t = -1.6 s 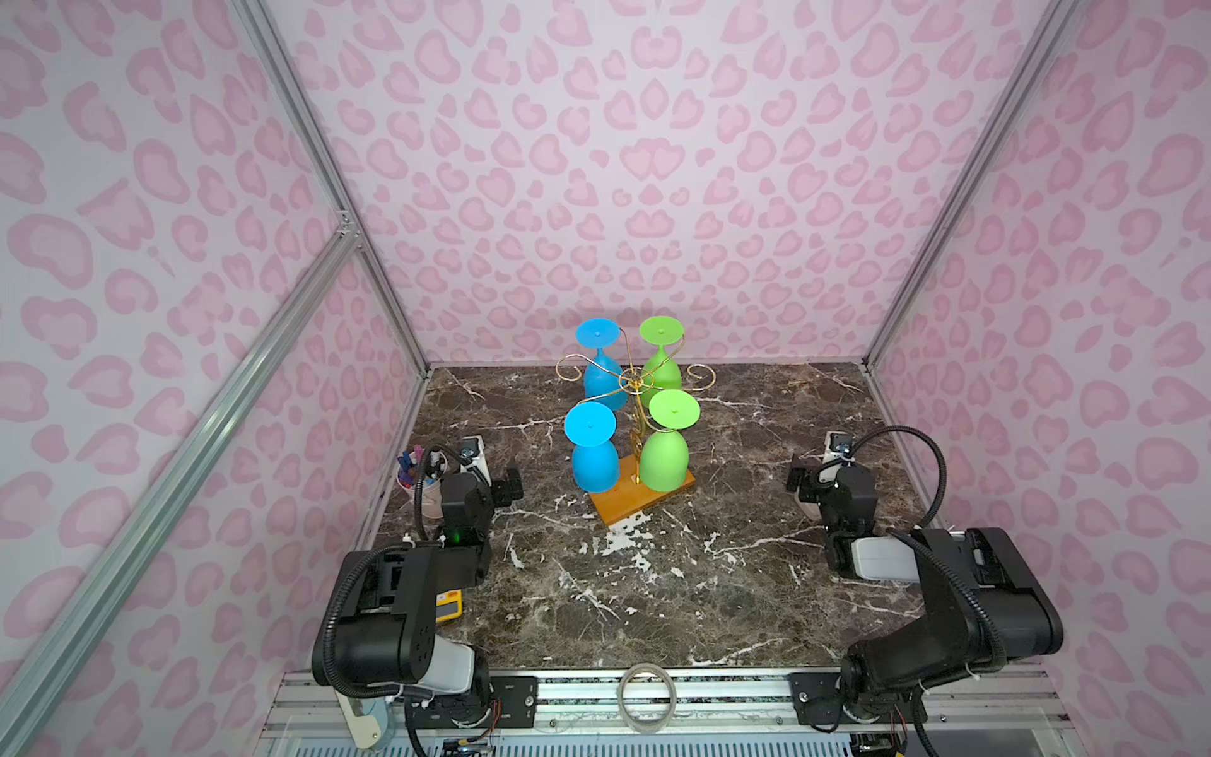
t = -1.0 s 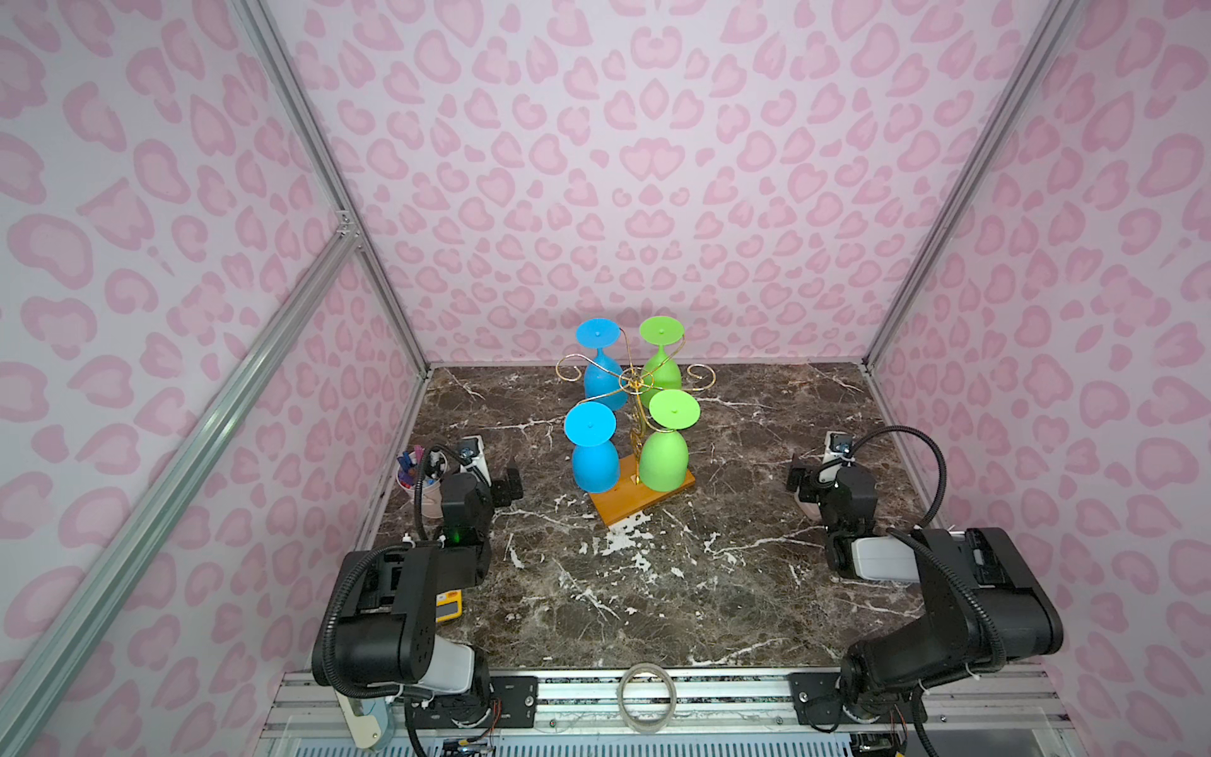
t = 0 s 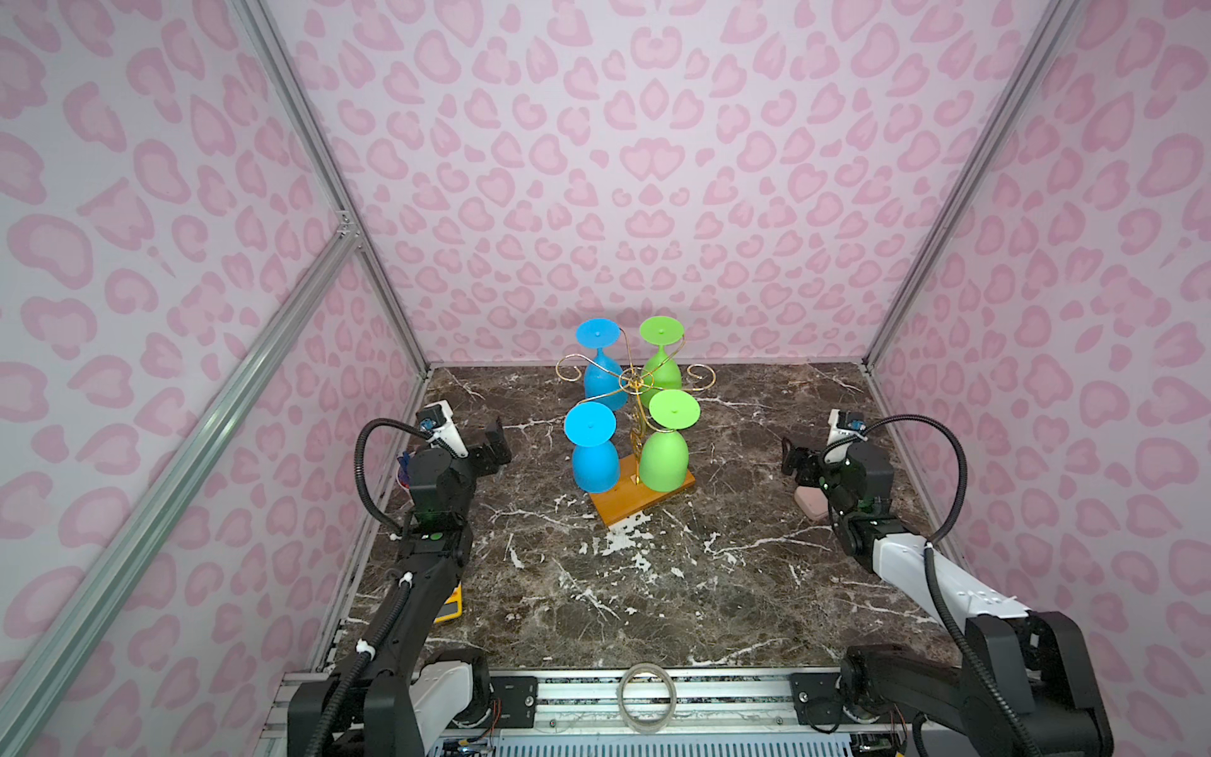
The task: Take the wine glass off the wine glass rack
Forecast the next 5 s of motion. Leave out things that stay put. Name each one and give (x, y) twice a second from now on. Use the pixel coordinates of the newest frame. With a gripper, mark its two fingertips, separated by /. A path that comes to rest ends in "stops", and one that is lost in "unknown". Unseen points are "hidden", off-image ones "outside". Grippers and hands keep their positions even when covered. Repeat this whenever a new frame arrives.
robot's left gripper: (450, 430)/(498, 419) (445, 417)/(494, 408) (441, 419)/(490, 410) (444, 419)/(493, 411) (446, 419)/(494, 412) (451, 421)/(498, 414) (489, 420)/(532, 433) (485, 420)/(529, 431) (486, 417)/(529, 429) (511, 367)/(541, 368) (543, 378)/(557, 374)
robot's right gripper: (785, 439)/(828, 445) (740, 468)/(771, 452) (697, 466)/(725, 441) (681, 445)/(709, 420) (669, 440)/(697, 416) (663, 429)/(683, 412) (666, 421)/(678, 411) (666, 418)/(671, 413) stops

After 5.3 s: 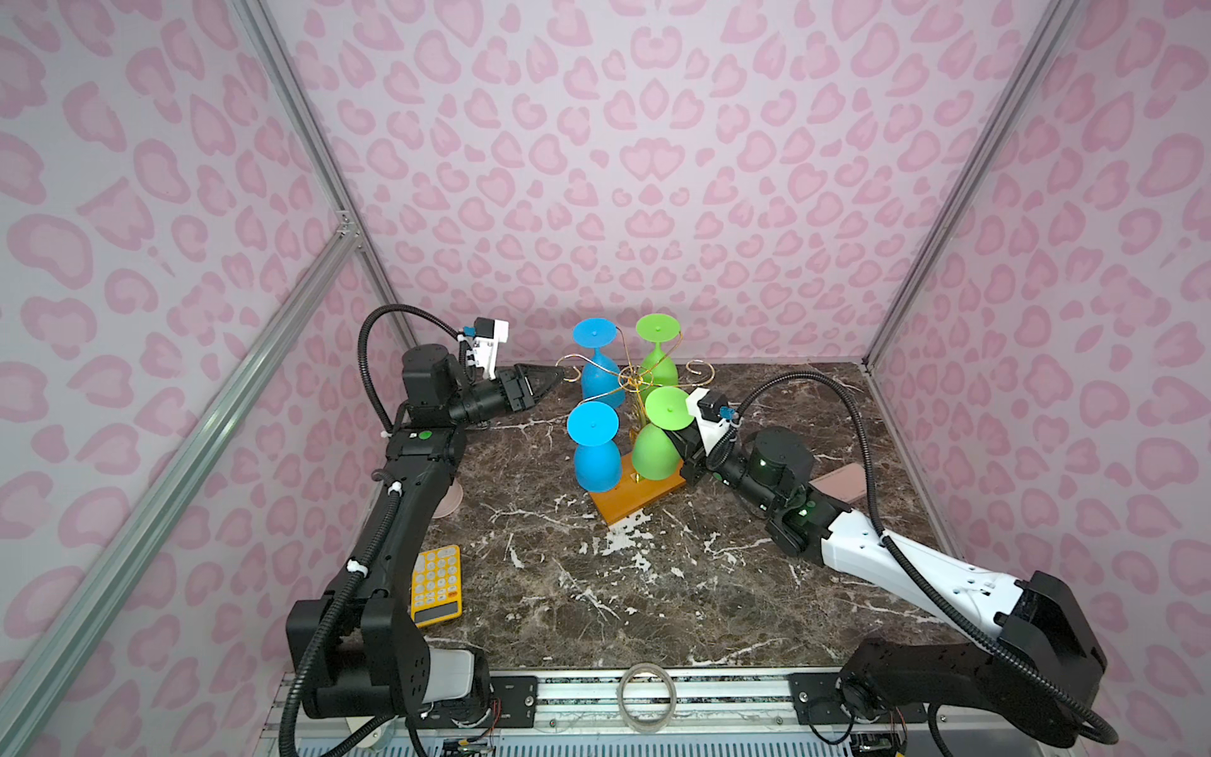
robot's left gripper: (553, 377)/(563, 372) (566, 373)/(572, 370) (569, 368)/(571, 366) (568, 365)/(570, 363) stops
robot's right gripper: (660, 421)/(662, 419) (658, 421)/(660, 419) (657, 420)/(659, 418) (653, 419)/(655, 417) (643, 438)/(656, 423) (647, 438)/(674, 414) (660, 442)/(700, 412) (659, 451)/(698, 423) (660, 451)/(701, 427) (667, 442)/(709, 415) (666, 440)/(700, 414)

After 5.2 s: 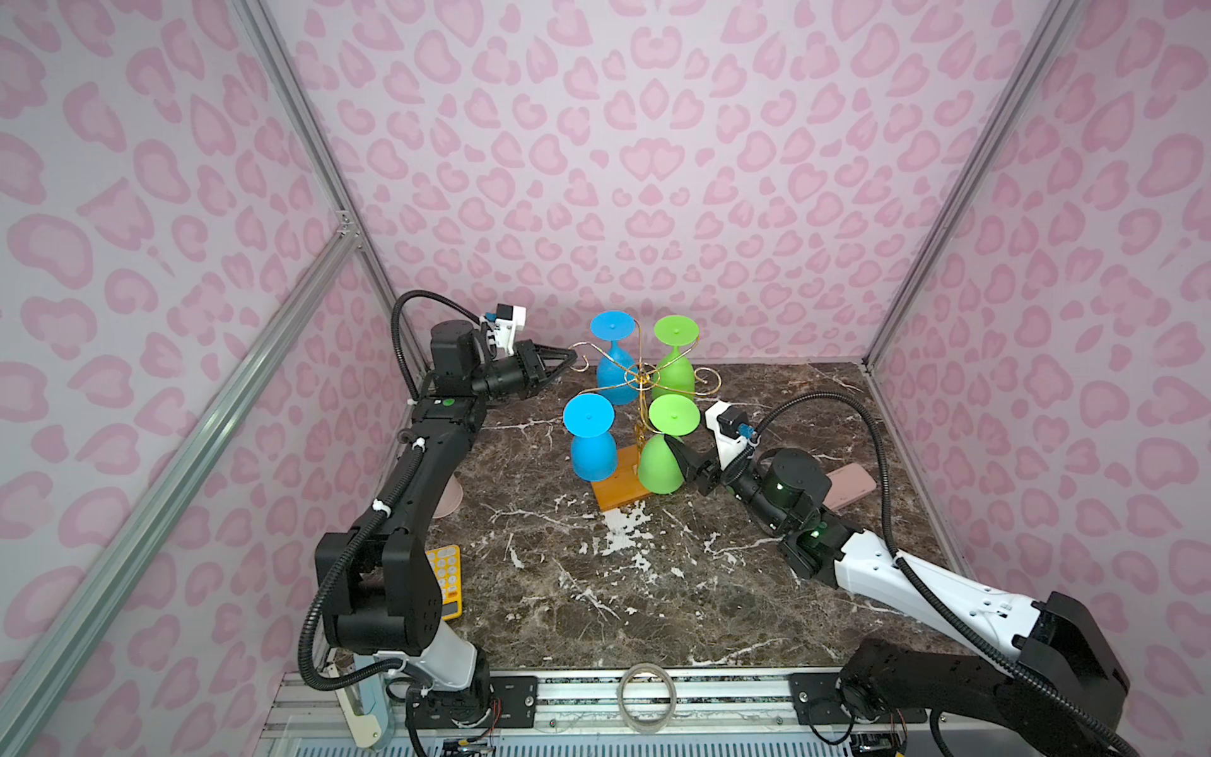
robot's right gripper: (666, 436)/(694, 414) (661, 433)/(680, 417) (660, 428)/(671, 417) (661, 423)/(664, 420) (654, 422)/(656, 420) (650, 420)/(652, 417) (647, 427)/(650, 424) (645, 433)/(647, 430) (639, 431)/(641, 428) (644, 419)/(646, 416) (658, 410)/(660, 408)

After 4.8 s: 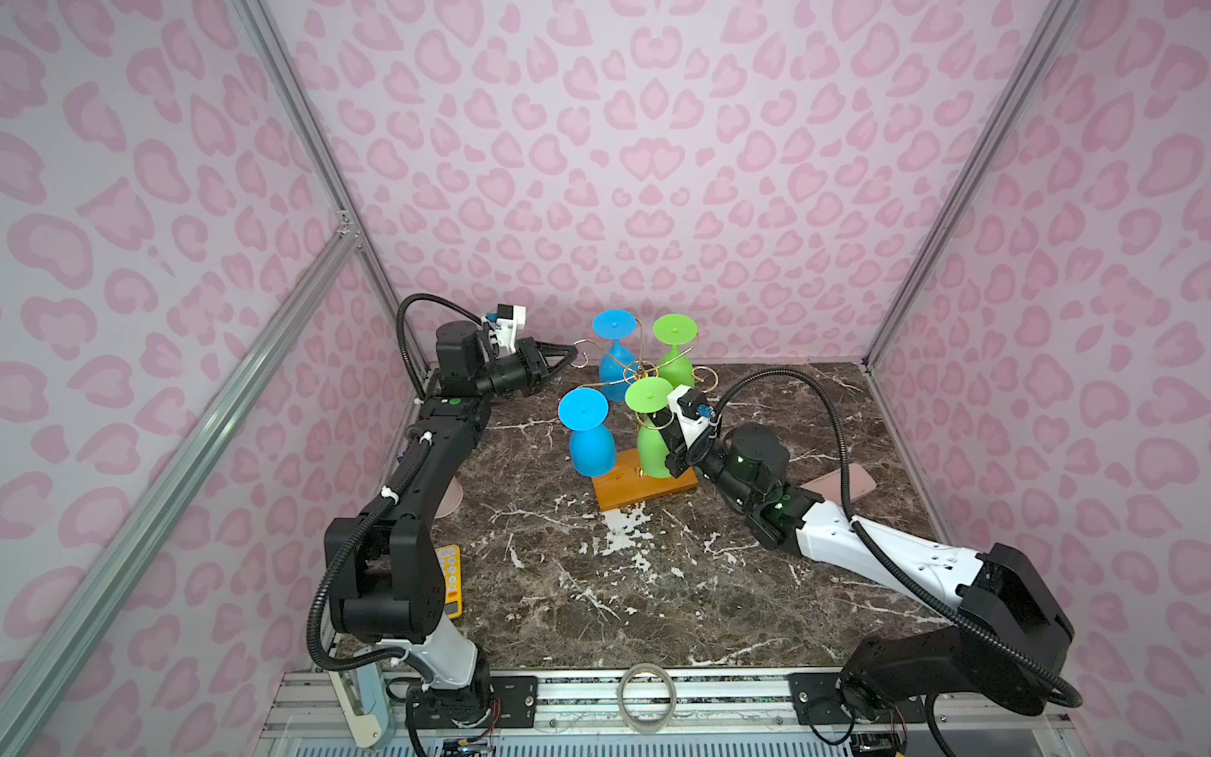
green wine glass: (655, 433) (666, 431) (672, 431) (670, 431) (671, 431) (671, 430) (675, 430) (682, 431) (688, 431) (702, 446) (712, 468)
robot's left gripper: (576, 356)/(577, 353) (575, 356)/(577, 353) (570, 366)/(581, 351) (566, 372)/(582, 352) (564, 362)/(581, 347) (561, 358)/(579, 348) (556, 354)/(577, 347) (550, 350)/(573, 347) (543, 350)/(570, 355) (547, 358)/(567, 367) (614, 430)/(619, 427)
robot's right gripper: (651, 412)/(654, 410) (663, 409)/(665, 407) (667, 410)/(669, 408) (665, 410)/(668, 408) (663, 411)/(666, 409) (665, 409)/(667, 407) (672, 408)/(675, 406) (675, 411)/(678, 409) (681, 408)/(684, 406) (700, 425)/(702, 423) (711, 450)/(713, 448)

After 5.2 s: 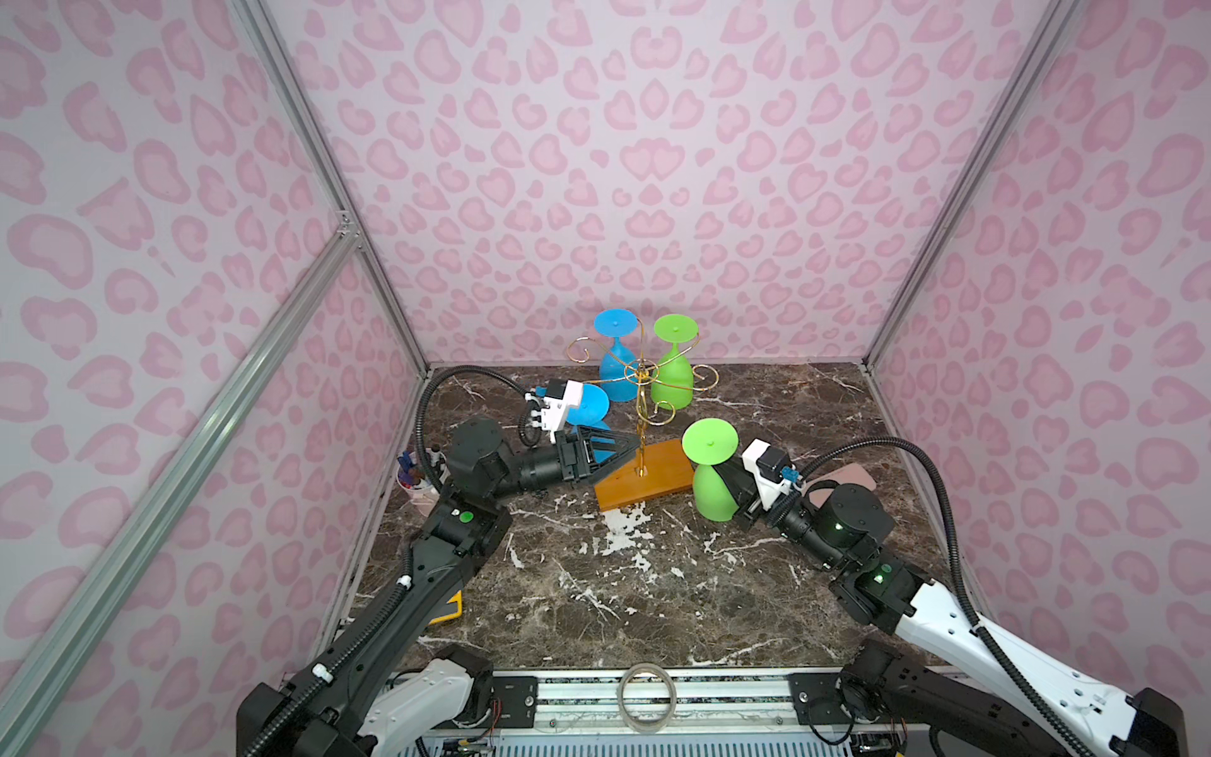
green wine glass: (713, 475) (702, 486) (692, 486) (687, 480) (676, 459) (658, 417) (649, 394) stops
robot's left gripper: (634, 451)/(637, 441) (674, 456)/(676, 446) (677, 455)/(678, 449) (679, 456)/(680, 455) (648, 427)/(647, 426) (614, 397)/(613, 396) (600, 384)/(597, 384) (596, 384)/(594, 383) (594, 374)/(591, 373) stops
robot's right gripper: (710, 456)/(712, 453) (697, 471)/(699, 468) (686, 472)/(688, 469) (681, 469)/(683, 466) (711, 464)/(732, 440) (758, 444)/(763, 427) (736, 454)/(736, 436) (734, 447)/(735, 430) (727, 429)/(725, 413) (704, 416)/(701, 400) (690, 415)/(686, 402)

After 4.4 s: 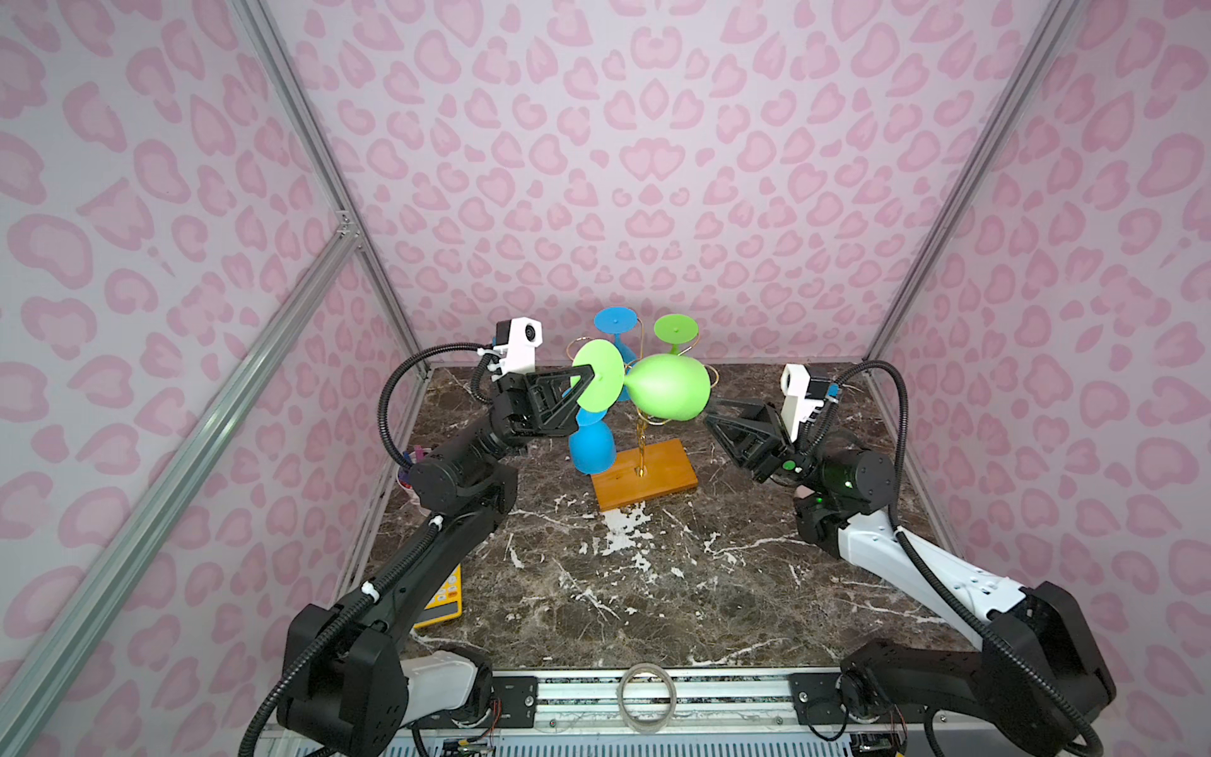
green wine glass: (647, 384) (650, 386) (653, 387) (675, 375) (725, 357) (775, 338) (780, 370) (764, 414) (755, 433) stops
robot's left gripper: (595, 373)/(592, 372) (593, 374)/(591, 373) (588, 367)/(586, 366) (606, 375)/(583, 369) (606, 377)/(581, 368) (538, 384)/(566, 398) (464, 391)/(521, 404) (464, 400)/(524, 414) (467, 401)/(527, 417) stops
robot's right gripper: (707, 416)/(704, 401) (692, 414)/(689, 401) (687, 420)/(686, 418) (709, 413)/(708, 412) (755, 364)/(755, 363) (796, 326)/(797, 325) (774, 376)/(775, 376) (749, 417)/(750, 417) (740, 432)/(741, 432) (740, 433)/(741, 433) (728, 432)/(747, 426)

